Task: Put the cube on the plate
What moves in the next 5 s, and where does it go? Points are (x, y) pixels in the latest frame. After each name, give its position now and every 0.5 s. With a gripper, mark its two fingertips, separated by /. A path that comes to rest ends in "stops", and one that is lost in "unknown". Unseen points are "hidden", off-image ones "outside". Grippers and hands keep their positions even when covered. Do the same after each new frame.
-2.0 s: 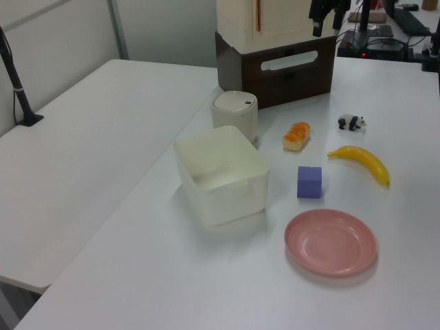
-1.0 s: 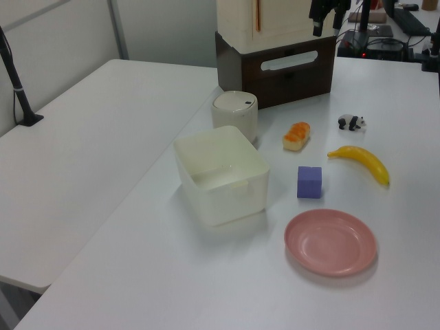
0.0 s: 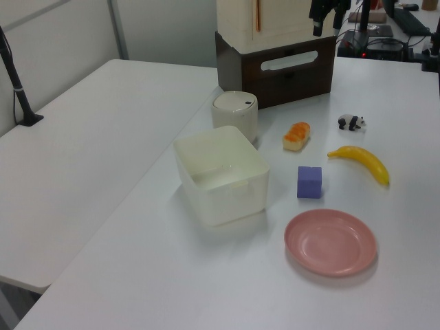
gripper: (337, 29)/(318, 37) (337, 29)/(318, 37) (337, 29)/(319, 36) (336, 27)/(323, 35) (338, 25)/(329, 34) (339, 26)/(331, 35) (331, 52)/(328, 66) (321, 91)/(325, 109) (318, 125)/(325, 145) (305, 143)/(309, 167) (307, 157)/(312, 183)

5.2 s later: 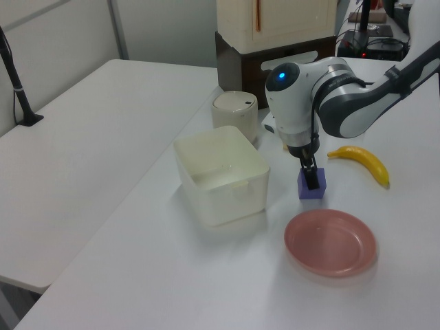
purple cube: (311, 184) (310, 182) (310, 181) (311, 181) (310, 179) (312, 180) (321, 190) (331, 217) (335, 230) stops
gripper: (310, 160)/(316, 187) (308, 141)/(311, 167) (309, 154)/(314, 181) (312, 162)/(317, 188) (316, 166)/(319, 185) (315, 169)/(317, 185) (327, 177)/(332, 194) (334, 200)/(341, 218) (334, 201)/(345, 235) (327, 177)/(334, 210) (318, 102)/(314, 130)

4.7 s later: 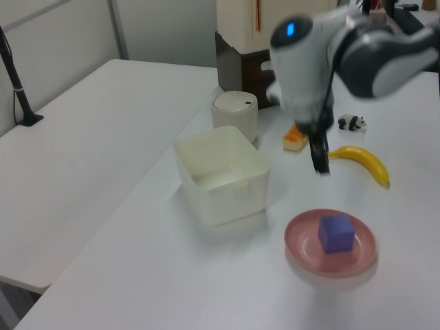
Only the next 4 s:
gripper: (323, 146)/(326, 177) (321, 80)/(312, 105) (343, 27)/(329, 42) (356, 14)/(340, 27) (352, 13)/(337, 24) stops

